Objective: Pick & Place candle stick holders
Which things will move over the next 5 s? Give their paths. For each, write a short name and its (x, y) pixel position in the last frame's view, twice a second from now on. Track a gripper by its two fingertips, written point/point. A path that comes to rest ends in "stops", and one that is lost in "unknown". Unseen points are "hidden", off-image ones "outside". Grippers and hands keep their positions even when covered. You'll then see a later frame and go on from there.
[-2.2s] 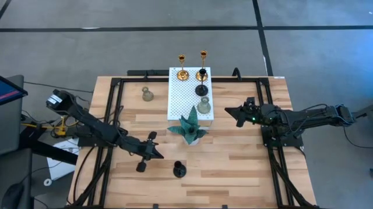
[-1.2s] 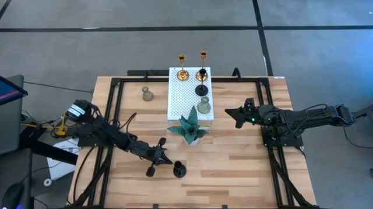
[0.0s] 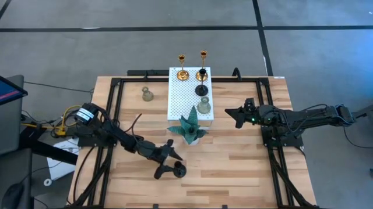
black candlestick holder: (180, 169) (180, 169) (180, 167) (168, 153) (157, 137) (159, 111) (164, 87) (173, 83) (182, 79) stops
robot's left gripper: (182, 161)/(179, 172) (183, 164)/(181, 170) (182, 166)/(182, 167) (170, 151)/(170, 151) (156, 132)/(156, 133) (152, 108)/(152, 109) (165, 81)/(166, 81) (178, 72)/(178, 73) (184, 73)/(184, 74) (183, 72)/(184, 72) (183, 76)/(183, 76)

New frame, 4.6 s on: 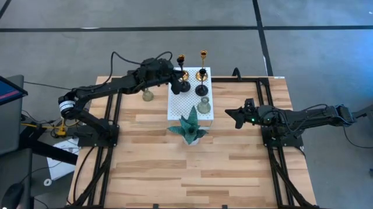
robot's left gripper: (183, 72)/(184, 72) (183, 76)/(183, 76) (182, 74)/(184, 76) (180, 71)/(184, 77) (163, 78)/(166, 83) (147, 88)/(149, 91) (143, 99)/(145, 101) (142, 109)/(142, 109) (135, 108)/(135, 108) (148, 106)/(148, 106) (143, 115)/(143, 115)

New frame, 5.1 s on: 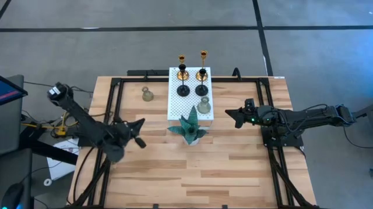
robot's left gripper: (144, 118)/(144, 118) (145, 112)/(145, 112) (140, 108)/(140, 108) (143, 108)/(143, 108) (142, 103)/(142, 103) (145, 104)/(146, 104) (147, 104)/(147, 104) (146, 99)/(150, 102) (140, 94)/(149, 99) (142, 91)/(150, 95) (147, 91)/(154, 95)

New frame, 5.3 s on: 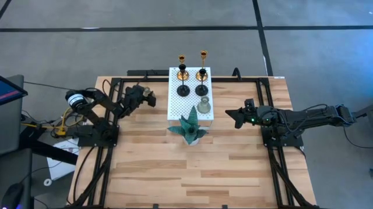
green glass candle holder: (148, 94) (147, 93) (149, 94) (150, 96) (150, 95) (156, 93) (167, 99) (178, 104) (183, 105) stops
robot's left gripper: (146, 88)/(154, 91) (146, 88)/(151, 90) (150, 90)/(154, 92) (152, 92)/(155, 94) (150, 90)/(153, 92) (156, 86)/(159, 89) (173, 93)/(176, 97) (183, 98)/(186, 102) (185, 99)/(188, 103) (184, 96)/(189, 102) (183, 93)/(190, 102)

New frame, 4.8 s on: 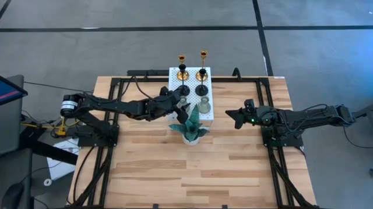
robot's left gripper: (184, 95)/(190, 102) (183, 92)/(190, 103) (175, 88)/(181, 100) (166, 88)/(171, 101) (168, 104)/(169, 108) (169, 108)/(169, 109) (165, 124)/(165, 124) (159, 121)/(159, 121) stops
robot's right gripper: (225, 111)/(225, 111) (225, 112)/(225, 112) (225, 112)/(225, 112) (225, 112)/(225, 112) (225, 112)/(225, 112) (225, 112)/(225, 112) (224, 114)/(224, 114) (231, 110)/(231, 110) (239, 110)/(239, 110) (258, 106)/(258, 106) (259, 110)/(259, 110)

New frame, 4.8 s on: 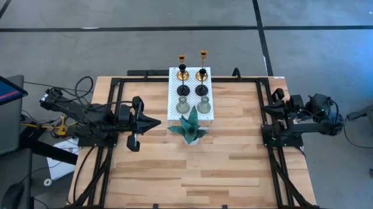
robot's left gripper: (157, 120)/(157, 120) (158, 120)/(157, 120) (157, 120)/(157, 120) (157, 120)/(157, 120) (157, 120)/(157, 120) (146, 116)/(146, 116) (136, 110)/(136, 110) (132, 108)/(132, 108) (122, 104)/(122, 105) (120, 115)/(120, 115) (133, 141)/(133, 141)
robot's right gripper: (262, 108)/(262, 108) (251, 114)/(251, 114) (237, 129)/(237, 129) stops

